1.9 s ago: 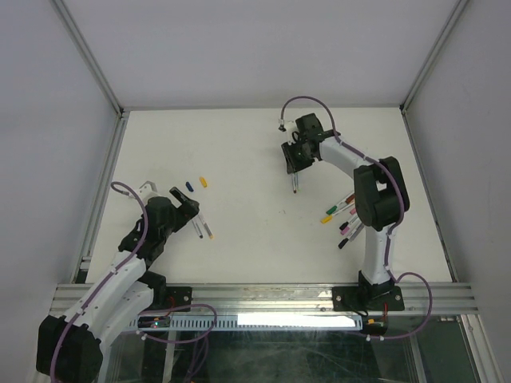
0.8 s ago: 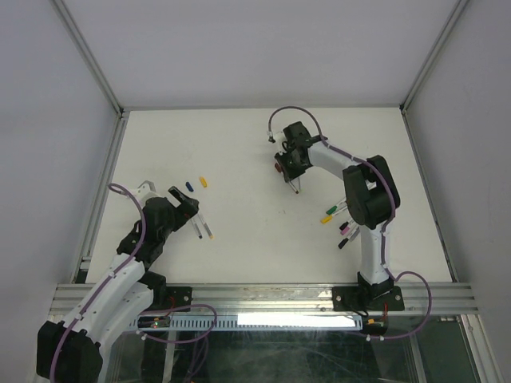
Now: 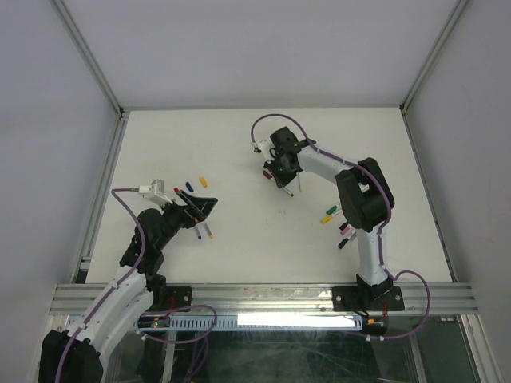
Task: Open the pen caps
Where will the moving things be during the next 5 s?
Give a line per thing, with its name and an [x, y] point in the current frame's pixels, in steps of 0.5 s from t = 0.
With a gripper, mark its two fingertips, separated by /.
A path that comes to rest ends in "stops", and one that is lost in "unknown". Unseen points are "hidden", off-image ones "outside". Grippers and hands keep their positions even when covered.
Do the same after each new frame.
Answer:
white marker body with brown end: [280, 185] [278, 188] [271, 189] [264, 189] [263, 190] [260, 188] [259, 187] [258, 186] [255, 189] [245, 196] [232, 207]
brown pen cap: [267, 174] [265, 176] [258, 176] [250, 176] [250, 176] [248, 173] [247, 170] [245, 168] [226, 155] [187, 138] [177, 160]
robot's left gripper: [201, 205]/[215, 198] [222, 198]/[230, 192] [244, 183]/[251, 174] [252, 171]/[255, 167] [253, 170]/[254, 169] [251, 166]/[252, 166] [248, 170]/[251, 169] [248, 170]/[251, 170] [247, 168]/[247, 168] [192, 125]/[192, 125] [179, 166]/[180, 166]
robot's right gripper: [281, 185]/[281, 185] [278, 188]/[278, 188] [268, 184]/[268, 184] [263, 188]/[263, 188] [261, 190]/[264, 187] [256, 197]/[258, 195] [254, 195]/[254, 195] [253, 197]/[254, 197] [252, 197]/[252, 196] [244, 210]/[244, 209] [220, 222]/[221, 222]

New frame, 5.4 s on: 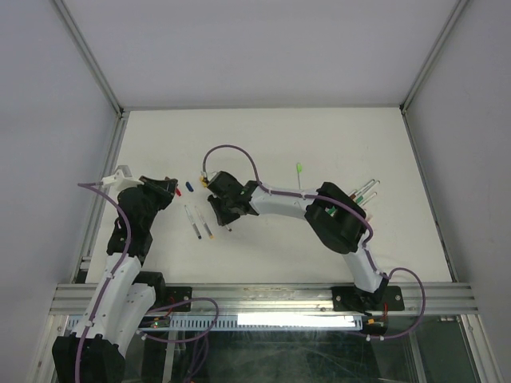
brown pen cap: [168, 180] hidden hidden hidden hidden hidden hidden [217, 177] stops
robot's left gripper: [173, 181]/[174, 180] [175, 184]/[176, 183] [185, 186]/[186, 185] [212, 182]/[213, 181] [217, 178]/[219, 177] [210, 180]/[215, 178] [211, 180]/[217, 177] [199, 170]/[218, 163] [198, 181]/[218, 178] stops
robot's right gripper: [220, 223]/[223, 221] [220, 222]/[225, 219] [219, 218]/[225, 214] [244, 189]/[248, 184] [261, 181]/[265, 178] [260, 180]/[265, 177] [262, 179]/[267, 175] [274, 168]/[285, 157] [297, 169]/[311, 164] [296, 177]/[304, 174] [300, 178]/[303, 177]

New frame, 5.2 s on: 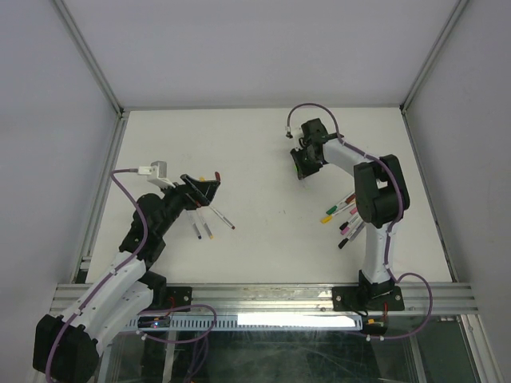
thin white pen body with lime tip: [302, 178] [303, 177] [297, 180] [286, 181] [280, 185] [274, 190] [270, 192] [262, 195] [259, 197] stops
lime green pen cap: [297, 168] [295, 168] [290, 171] [277, 170] [271, 174] [265, 179] [261, 181] [253, 183] [250, 185] stops
robot's left gripper: [200, 184]/[218, 181] [210, 185]/[225, 184] [227, 196]/[237, 191] [242, 192]/[251, 184] [257, 180]/[264, 169] [264, 173]/[267, 169] [264, 173]/[265, 172] [255, 172]/[256, 172] [249, 171]/[250, 172] [245, 171]/[248, 173] [244, 174]/[248, 177]
robot's right gripper: [300, 178]/[303, 177] [302, 178]/[305, 177] [297, 181]/[298, 180] [285, 179]/[285, 179] [277, 183]/[277, 183] [271, 187]/[271, 187] [269, 189]/[271, 188] [267, 190]/[269, 181] [252, 203]/[252, 196] [250, 199]/[250, 199] [251, 198]/[251, 197]

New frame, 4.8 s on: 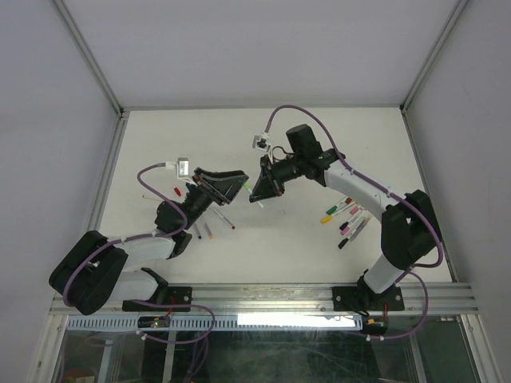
thin white pen body with lime tip: [255, 198] [255, 195] [255, 192] [253, 196] [247, 207] stops
lime green pen cap: [246, 186] [246, 182] [246, 178] [206, 145] [186, 150] hidden hidden hidden hidden hidden hidden
robot's left gripper: [242, 171]/[247, 175] [245, 176]/[248, 178] [248, 177]/[249, 177] [215, 147]/[216, 147] [189, 141]/[190, 141] [194, 177]/[195, 176] [197, 185]/[198, 184] [198, 186]/[199, 185] [204, 191]/[205, 190] [221, 183]/[222, 182] [233, 174]/[234, 173]
robot's right gripper: [250, 199]/[250, 198] [251, 197]/[251, 197] [251, 196]/[251, 196] [245, 193]/[245, 193] [245, 207]/[245, 207] [240, 212]/[240, 211] [240, 209]/[245, 207] [238, 210]/[245, 207] [240, 211]/[247, 207] [246, 204]/[254, 201] [255, 194]/[263, 191]

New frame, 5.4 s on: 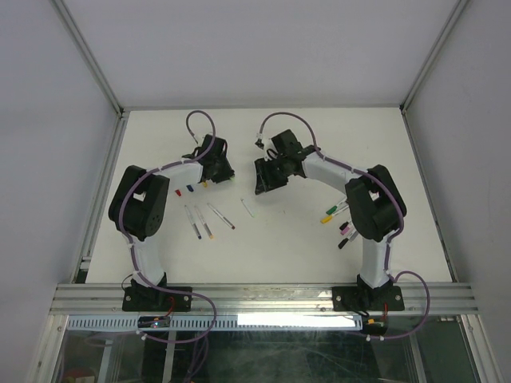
white marker with dark green cap: [341, 202] [341, 202] [341, 202] [341, 202] [341, 202] [341, 202] [341, 202] [338, 198] [310, 190] [304, 190] [302, 194]
robot's left gripper: [229, 178]/[233, 176] [227, 178]/[233, 175] [226, 168]/[236, 164] [218, 184]/[236, 188] [214, 184]/[230, 191] [214, 188]/[231, 194] [214, 187]/[230, 193] [214, 187]/[230, 193] [213, 188]/[230, 193] [211, 189]/[228, 194] [221, 194]/[234, 198]
robot's right gripper: [257, 192]/[265, 190] [260, 186]/[268, 184] [274, 168]/[279, 163] [309, 186]/[313, 164] [337, 200]/[332, 185] [342, 201]/[338, 193] [342, 208]/[338, 201] [338, 202]/[336, 199] [310, 193]/[309, 191] [303, 193]/[302, 190] [299, 194]/[299, 194]

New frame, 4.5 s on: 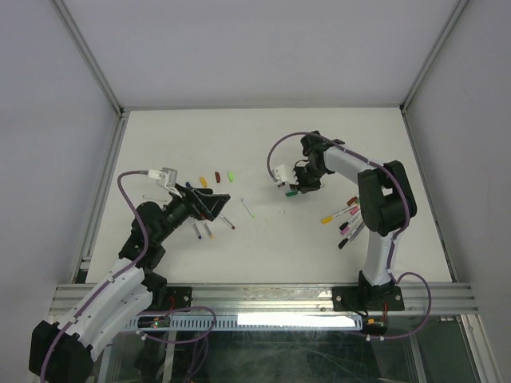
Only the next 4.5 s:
white marker with dark green cap: [304, 190] [302, 195] [288, 194] [276, 195] [273, 197] [269, 199] [264, 197] [260, 192] [263, 193] [266, 194]
robot's left gripper: [211, 189]/[228, 194] [222, 194]/[234, 198] [237, 188]/[246, 189] [253, 172]/[263, 169] [258, 176]/[266, 171] [264, 178]/[266, 177] [256, 172]/[258, 171] [259, 169]/[260, 170] [260, 172]/[263, 173] [252, 176]/[259, 181]
robot's right gripper: [303, 193]/[302, 190] [299, 194]/[299, 194] [277, 188]/[277, 187] [270, 192]/[270, 192] [270, 192]/[270, 192] [269, 191]/[269, 191] [269, 203]/[271, 190] [264, 206]/[266, 193] [262, 202]/[262, 202] [267, 199]/[267, 199]

